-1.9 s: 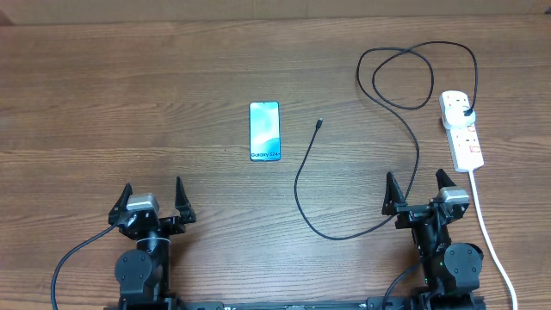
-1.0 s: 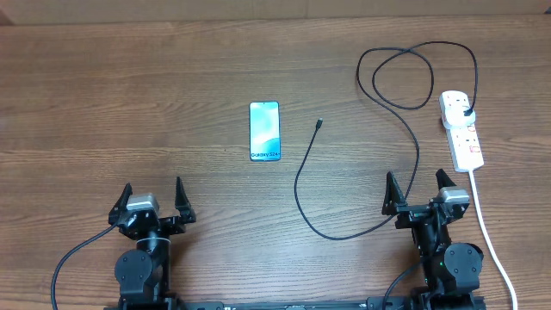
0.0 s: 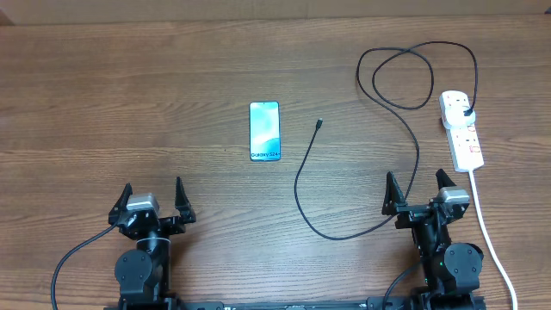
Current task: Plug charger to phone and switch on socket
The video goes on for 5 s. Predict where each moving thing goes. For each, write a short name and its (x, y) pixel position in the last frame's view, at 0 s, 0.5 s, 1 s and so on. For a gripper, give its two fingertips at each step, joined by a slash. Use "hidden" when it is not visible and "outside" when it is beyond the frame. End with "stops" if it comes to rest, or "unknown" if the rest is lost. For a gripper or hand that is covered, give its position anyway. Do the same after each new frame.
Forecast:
robot's left gripper: (131, 186)/(178, 179) (147, 182)/(191, 179) (155, 166)/(193, 189) (127, 146)/(184, 156) (173, 105)/(223, 116) (209, 92)/(261, 94) (240, 116)/(284, 107) (247, 129)/(286, 125) (248, 119)/(286, 117) (246, 131)/(283, 130) (245, 131)/(282, 130)

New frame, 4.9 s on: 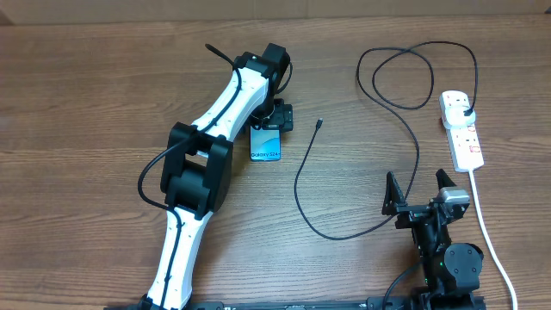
blue-screen Galaxy phone: (265, 131) (265, 131) (263, 132) (262, 134) (259, 140) (264, 151) (281, 135) (284, 106) (281, 96) (280, 88) (279, 77)
robot's left gripper: (245, 131)/(282, 130) (245, 132)/(281, 130) (246, 133)/(279, 131) (248, 133)/(278, 132) (246, 141)/(271, 138) (248, 156)/(276, 151) (281, 144)/(299, 122) (280, 111)/(284, 80) (278, 107)/(281, 76) (278, 105)/(281, 74) (276, 89)/(278, 54)

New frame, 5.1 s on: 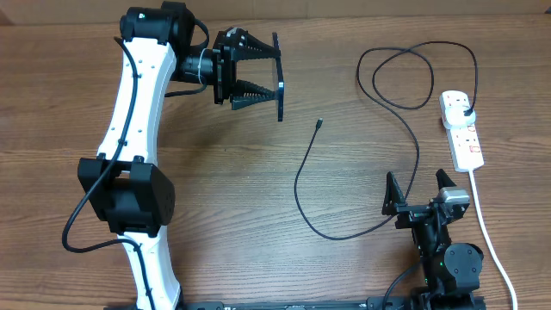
robot's right gripper: (391, 174)/(437, 171) (391, 174)/(437, 171) (362, 191)/(394, 172) (376, 172)/(415, 148) (325, 174)/(371, 159) (263, 110)/(315, 97) (262, 92)/(295, 87) (265, 94)/(289, 89) (267, 92)/(283, 88) (274, 89)/(283, 87) (281, 89)/(283, 89)

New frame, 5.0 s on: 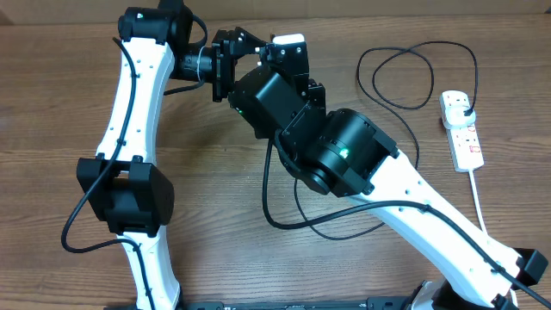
blue-screen Galaxy phone: hidden hidden (291, 90) (284, 91) hidden (246, 96) (227, 89) (203, 81) (198, 78) stops
robot's left gripper: (275, 88)/(277, 51) (273, 91)/(276, 42) (273, 79)/(275, 57) (274, 72)/(275, 65) (273, 71)/(273, 68) (245, 91)/(245, 91) (201, 75)/(202, 75) (193, 76)/(194, 76) stops
robot's right gripper: (281, 89)/(283, 89) (279, 83)/(279, 83) (289, 88)/(289, 88) (281, 84)/(281, 87) (276, 64)/(282, 103) (340, 79)/(385, 107) (300, 131)/(340, 140) (310, 122)/(332, 127) (315, 126)/(329, 129) (320, 131)/(327, 133) (321, 132)/(322, 132)

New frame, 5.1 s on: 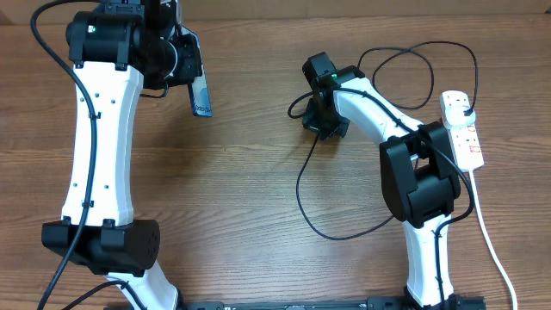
blue-screen Galaxy phone: (198, 74) (198, 74) (251, 22) (265, 22) (201, 54) (179, 68) (178, 70) (179, 71) stops
black charger cable: (395, 126) (395, 126) (386, 119) (381, 117) (381, 117) (381, 117) (388, 123) (393, 127) stops
robot's left gripper: (193, 72)/(194, 72) (194, 72)/(195, 71) (249, 7)/(250, 7) (259, 10)/(260, 10) (190, 58)/(191, 57) (174, 67)/(175, 67) (174, 69)/(175, 69) (175, 71)/(176, 71) (179, 70)/(180, 70) stops
robot's right gripper: (321, 132)/(322, 132) (322, 132)/(322, 132) (307, 86)/(307, 86) (308, 99)/(308, 99) (273, 161)/(295, 158) (265, 189)/(281, 185) (302, 216)/(302, 216) (299, 231)/(330, 228) (317, 113)/(346, 120) (314, 125)/(332, 131) (318, 132)/(329, 136)

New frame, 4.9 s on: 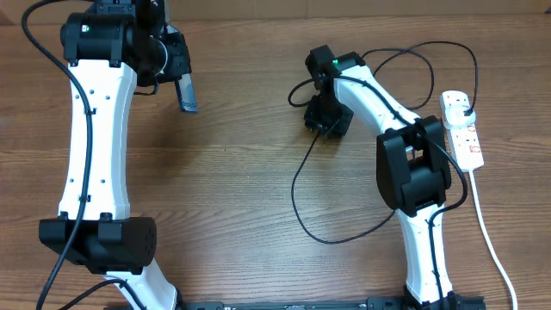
blue-screen Galaxy phone: (182, 70) (183, 71) (220, 60) (220, 38) (220, 24) (220, 23) (220, 23) (219, 22) (217, 21) (216, 20) (221, 18)
black charger cable: (393, 127) (393, 127) (391, 125) (382, 121) (374, 117) (368, 115) (364, 114) stops
robot's left gripper: (179, 69)/(180, 69) (180, 70)/(181, 70) (219, 59)/(220, 59) (208, 9)/(208, 9) stops
robot's right gripper: (316, 131)/(331, 136) (322, 132)/(323, 132) (307, 116)/(307, 116) (277, 100)/(277, 100) (251, 99)/(251, 99) (242, 93)/(242, 93) (230, 93)/(230, 93) (228, 89)/(228, 89) (226, 88)/(226, 88) (224, 86)/(224, 86) (232, 92)/(232, 92)

